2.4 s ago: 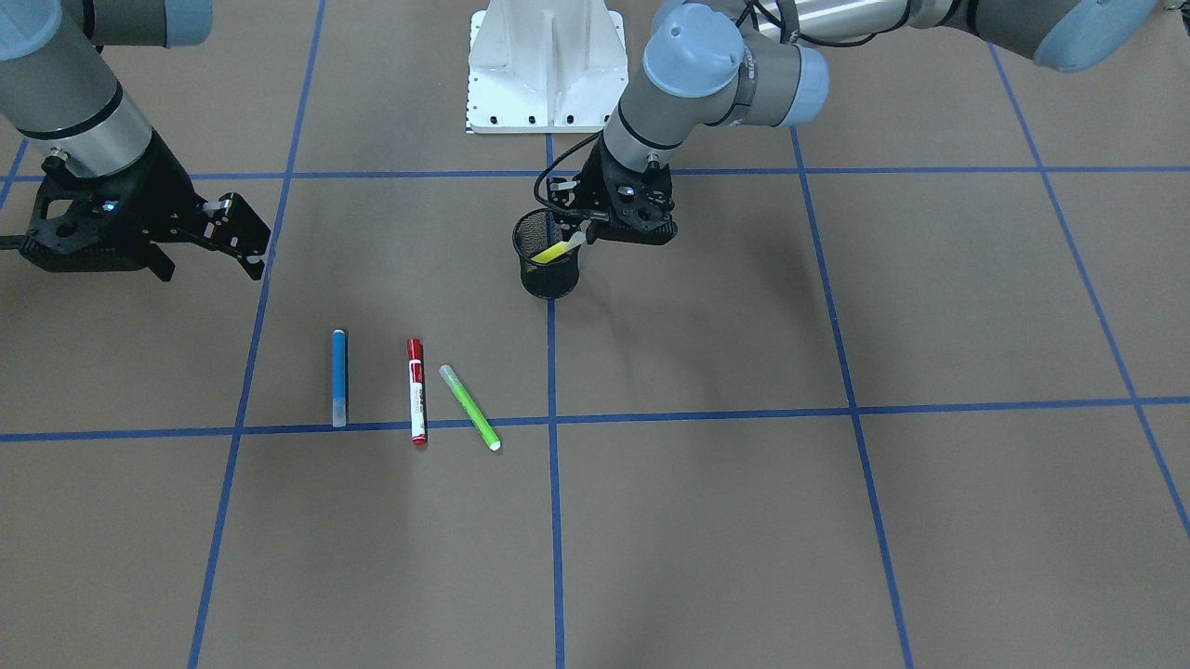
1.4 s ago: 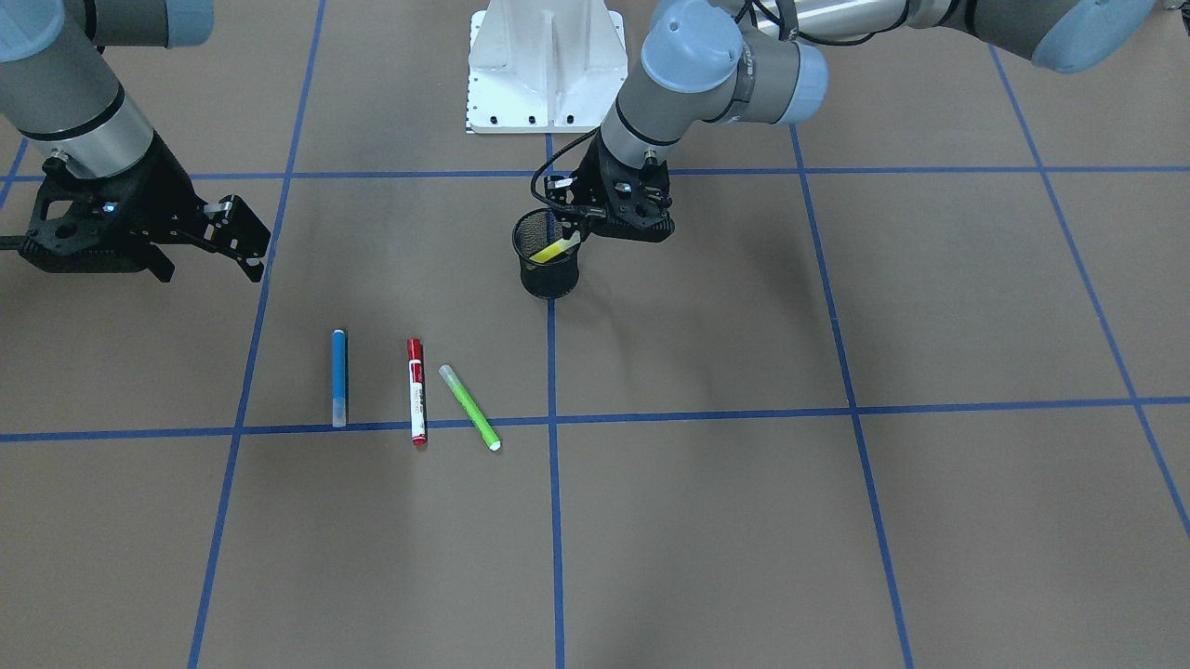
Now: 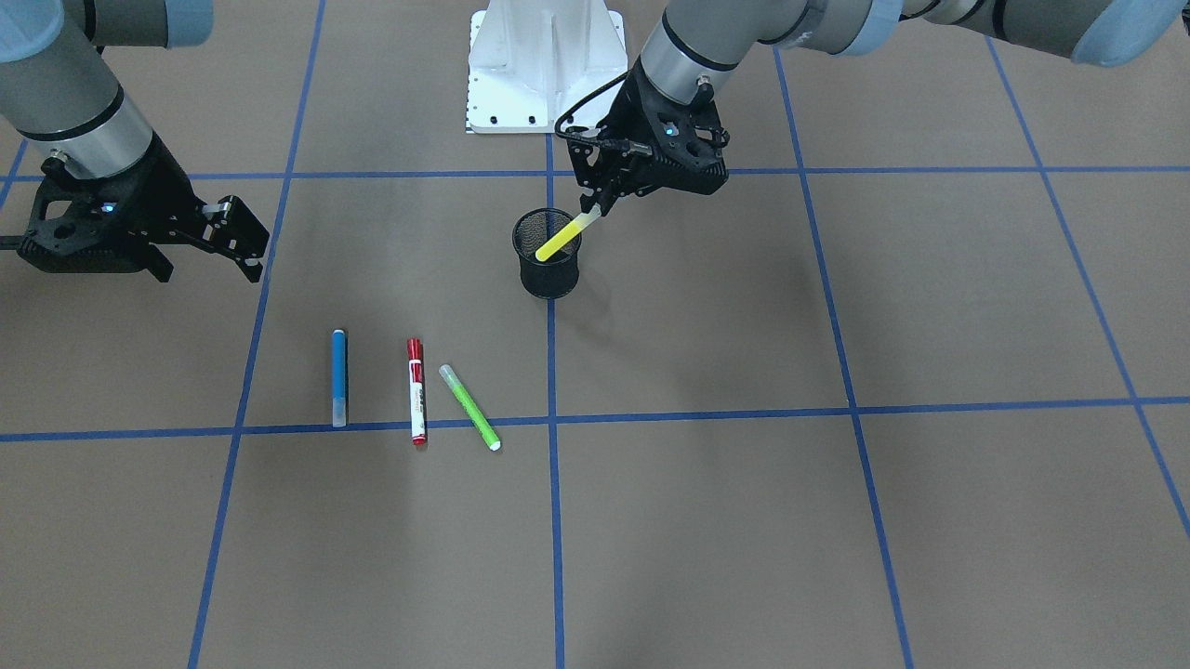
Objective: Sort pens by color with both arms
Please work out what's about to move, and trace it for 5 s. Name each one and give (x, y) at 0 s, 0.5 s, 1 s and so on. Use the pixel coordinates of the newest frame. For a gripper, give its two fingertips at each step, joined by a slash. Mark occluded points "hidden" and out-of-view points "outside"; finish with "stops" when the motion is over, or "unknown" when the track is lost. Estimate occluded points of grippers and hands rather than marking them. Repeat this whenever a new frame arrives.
yellow highlighter pen: (569, 234) (577, 273) (586, 312) (574, 341) (556, 366) (538, 386) (522, 385) (513, 384) stops
robot's left gripper: (599, 209)/(587, 207) (608, 232)/(595, 230) (621, 271)/(607, 270) (587, 287)/(573, 287) (555, 324)/(541, 324) (550, 340)/(537, 341) (528, 339)/(515, 341) (532, 327)/(481, 331) (525, 288)/(441, 285) (569, 330)/(477, 325) (730, 397)/(634, 394)
robot's right gripper: (256, 277)/(174, 278) (256, 278)/(174, 278) (253, 279)/(171, 278) (255, 277)/(172, 277) (252, 278)/(168, 278) (251, 278)/(168, 278) (248, 277)/(164, 277) (246, 275)/(162, 275) (246, 272)/(162, 272) (243, 260)/(159, 259) (242, 258)/(158, 256)

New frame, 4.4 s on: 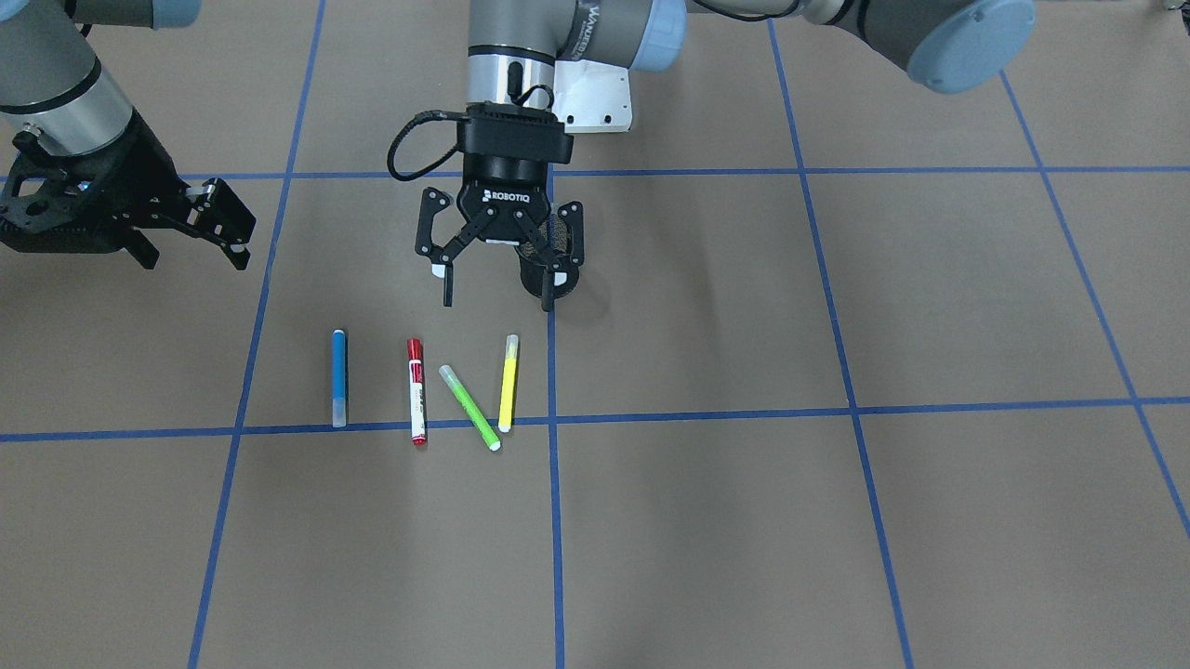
robot's left gripper: (545, 309)/(455, 304) (687, 384)/(592, 381) (817, 404)/(721, 400) (912, 392)/(822, 388) (978, 362)/(897, 357) (1034, 338)/(960, 337) (1109, 323)/(1035, 320) outside/(1119, 300) outside/(1142, 292) outside/(1145, 279) outside/(1141, 266)
robot's right gripper: (244, 264)/(159, 264) (243, 257)/(159, 255) (240, 261)/(156, 258) (245, 260)/(163, 254) (257, 262)/(178, 252) (283, 258)/(209, 242) (297, 225)/(222, 210) (304, 217)/(227, 205) (167, 251)/(73, 246) outside outside

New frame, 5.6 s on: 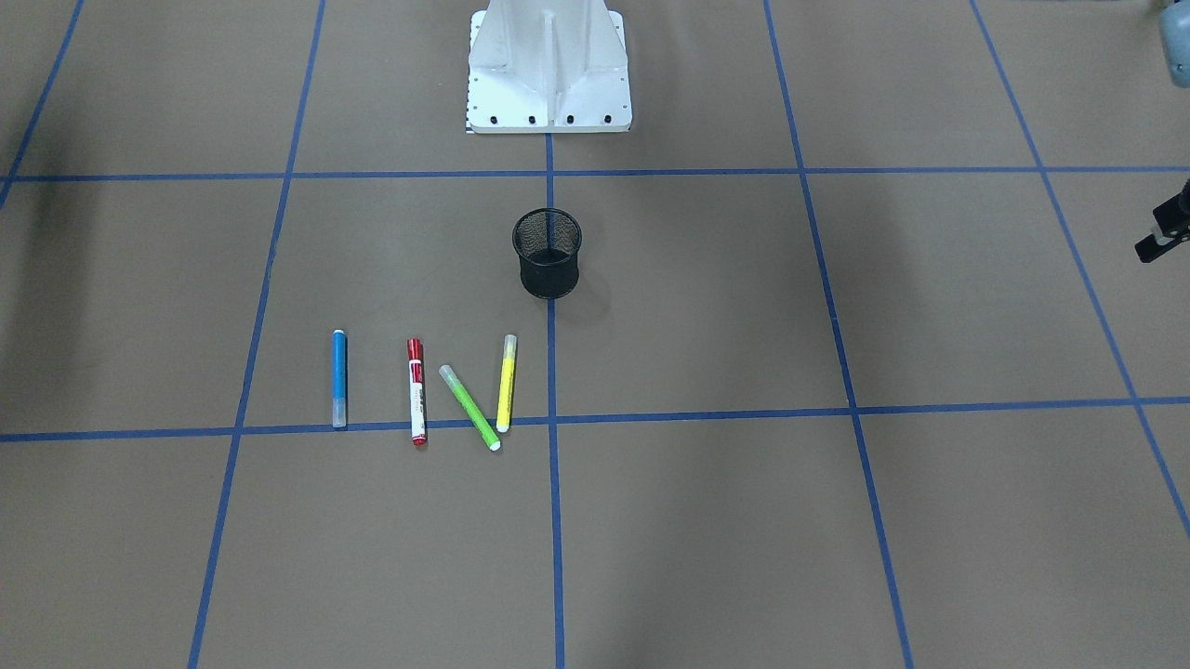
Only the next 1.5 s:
robot's left gripper: outside/(1143, 257) outside/(1140, 250) outside/(1149, 257) outside/(1165, 269)

